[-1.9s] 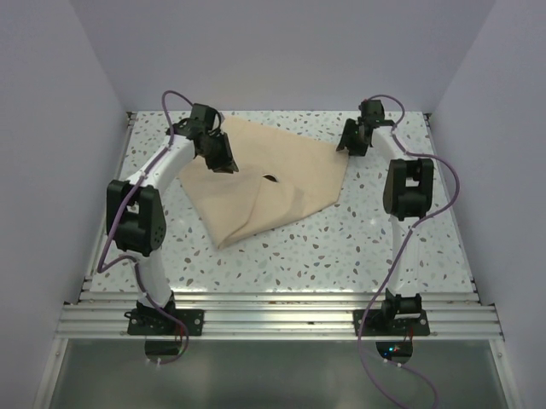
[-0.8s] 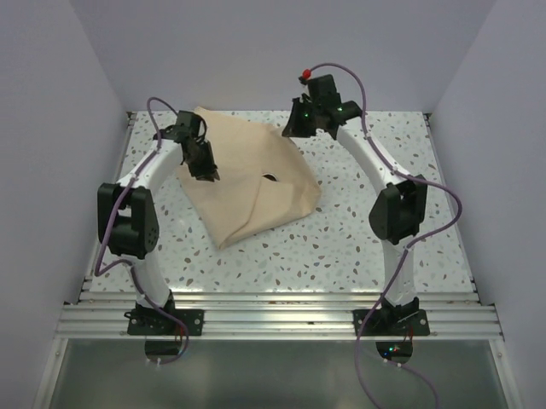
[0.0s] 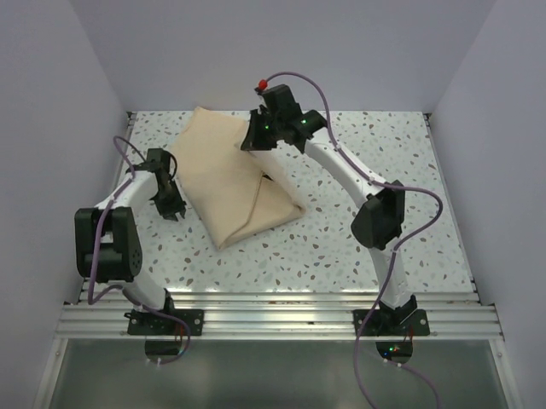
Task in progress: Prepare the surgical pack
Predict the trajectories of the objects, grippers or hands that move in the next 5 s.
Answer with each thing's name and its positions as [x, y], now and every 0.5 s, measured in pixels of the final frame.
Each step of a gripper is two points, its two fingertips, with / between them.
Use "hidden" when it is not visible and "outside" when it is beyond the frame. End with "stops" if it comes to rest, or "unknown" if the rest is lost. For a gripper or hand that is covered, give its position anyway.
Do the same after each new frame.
beige wrapping cloth: [235, 177] [231, 180] [228, 181] [226, 181] [225, 181] [225, 181] [225, 181] [225, 181] [225, 181] [223, 182] [220, 183]
robot's left gripper: [178, 219]/[183, 217] [186, 220]/[190, 218] [187, 219]/[191, 217] [177, 218]/[184, 215] [188, 192]/[188, 192] [221, 200]/[221, 200] [213, 211]/[213, 211] [207, 212]/[207, 212] [207, 212]/[207, 212] [200, 214]/[200, 213] [182, 205]/[186, 202]
robot's right gripper: [243, 148]/[243, 148] [215, 176]/[215, 176] [206, 191]/[206, 191] [202, 209]/[207, 209] [231, 193]/[241, 193] [271, 206]/[271, 206] [269, 218]/[269, 218] [275, 214]/[275, 214] [294, 197]/[294, 197] [285, 223]/[285, 223] [285, 218]/[285, 218]

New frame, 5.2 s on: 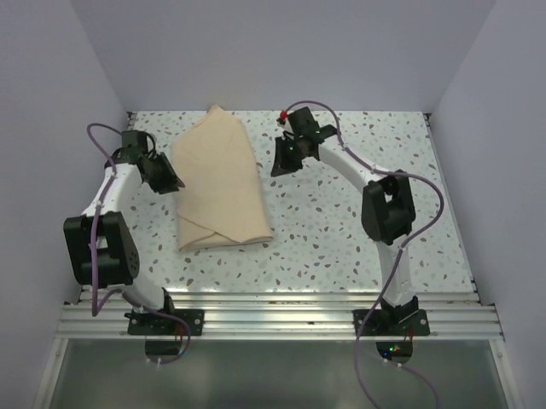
robot's left gripper: [179, 188]/[183, 185] [190, 171]/[194, 168] [172, 198]/[182, 191] [178, 212]/[186, 208] [184, 199]/[184, 199] [184, 180]/[184, 180] [180, 204]/[180, 204] [176, 206]/[180, 203] [175, 172]/[183, 168] [200, 172]/[205, 168] [196, 158]/[199, 155]
robot's right gripper: [272, 176]/[273, 176] [243, 159]/[246, 159] [245, 168]/[251, 169] [249, 164]/[255, 165] [253, 162]/[259, 164] [257, 160]/[263, 161] [252, 162]/[256, 163] [236, 171]/[238, 172] [234, 172]/[235, 173] [235, 168]/[236, 169] [243, 146]/[245, 148]

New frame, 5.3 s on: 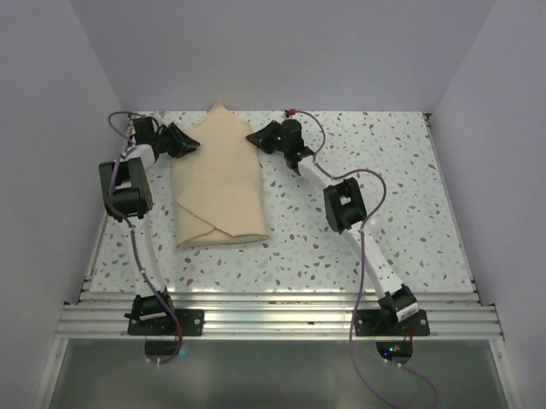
beige wrapping cloth: [218, 181] [218, 181] [218, 181] [218, 181] [218, 181] [218, 181] [219, 182] [220, 187] [222, 200] [223, 213] [225, 219]
robot's left gripper: [196, 148]/[199, 144] [183, 131]/[186, 127] [170, 143]/[177, 137] [170, 150]/[178, 144] [173, 147]/[178, 143] [179, 143]/[179, 143] [176, 131]/[176, 131] [179, 156]/[179, 156] [175, 171]/[175, 171] [177, 201]/[177, 201] [179, 215]/[179, 215]
robot's right gripper: [247, 138]/[248, 139] [260, 124]/[260, 124] [250, 133]/[257, 137] [242, 134]/[251, 138] [245, 135]/[250, 137] [248, 135]/[248, 135] [243, 121]/[243, 121] [246, 134]/[246, 134] [253, 159]/[253, 159] [258, 200]/[258, 200] [256, 196]/[270, 196]

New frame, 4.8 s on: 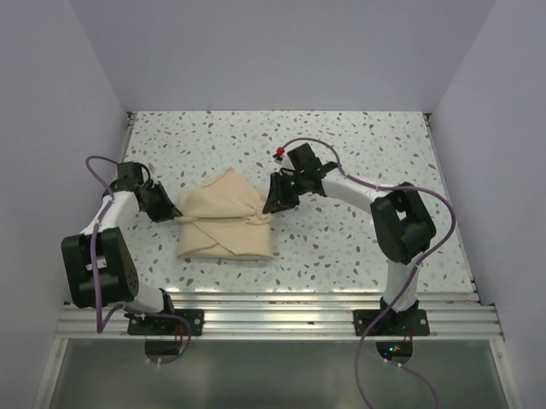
beige wrapping cloth: [225, 219] [225, 219] [225, 220] [225, 223] [224, 225] [224, 227] [226, 231] [229, 238] stops
robot's left gripper: [180, 215]/[180, 215] [179, 216]/[179, 216] [179, 217]/[179, 217] [179, 217]/[179, 217] [165, 219]/[174, 213] [152, 215]/[162, 208] [155, 218]/[163, 212] [184, 198]/[187, 196] [215, 210]/[215, 210] [189, 230]/[189, 230] [168, 219]/[170, 218]
robot's right gripper: [264, 211]/[268, 211] [232, 166]/[249, 164] [225, 183]/[238, 182] [220, 183]/[220, 183] [217, 180]/[217, 180] [227, 260]/[227, 260] [232, 260]/[232, 260] [235, 277]/[242, 273] [253, 242]/[254, 243] [280, 255]/[280, 255] [292, 272]/[292, 272]

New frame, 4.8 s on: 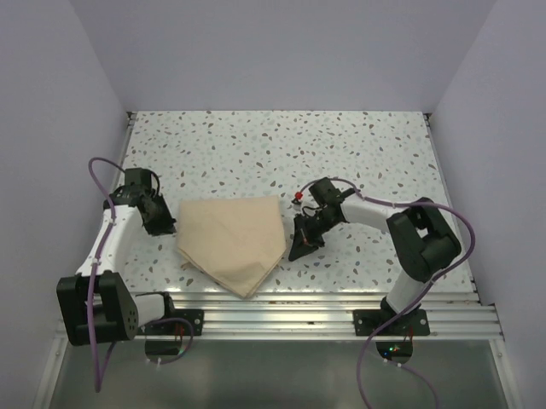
beige wrapping cloth: [231, 240] [231, 240] [224, 231] [220, 228] [220, 228] [245, 215] [267, 205] stops
robot's left gripper: [173, 231]/[174, 230] [167, 212]/[172, 210] [171, 209]/[180, 206] [178, 211]/[188, 209] [162, 237]/[162, 237] [203, 249]/[203, 249] [227, 242]/[230, 240] [242, 218]/[257, 219] [250, 221]/[264, 229] [244, 233]/[256, 243] [244, 227]/[253, 235]
robot's right gripper: [289, 259]/[289, 259] [279, 268]/[279, 268] [264, 240]/[264, 240] [269, 187]/[269, 187] [293, 218]/[293, 218] [296, 227]/[296, 227] [318, 216]/[319, 216] [320, 212]/[329, 218] [321, 213]/[331, 219] [316, 217]/[327, 223] [313, 219]/[324, 224]

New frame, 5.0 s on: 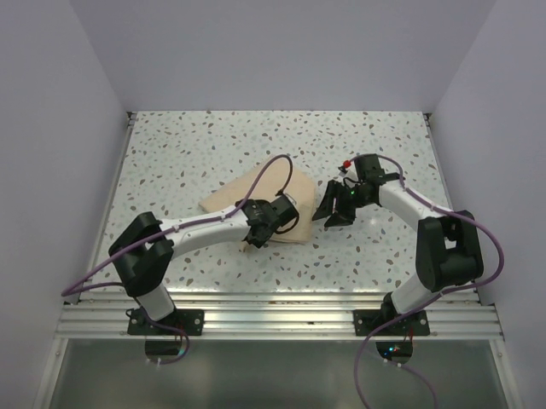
robot's left gripper: [244, 227]/[253, 236] [252, 231]/[253, 233] [252, 230]/[252, 230] [253, 224]/[253, 224] [255, 221]/[255, 221] [257, 221]/[257, 221] [259, 223]/[259, 223] [262, 228]/[262, 228] stops
robot's right gripper: [313, 219]/[324, 224] [313, 218]/[323, 224] [298, 217]/[301, 219] [287, 206]/[288, 207] [275, 214]/[275, 215] [280, 221]/[280, 221] [308, 210]/[316, 217] [306, 195]/[316, 204] [305, 187]/[307, 189] [302, 182]/[305, 186] [296, 187]/[296, 187]

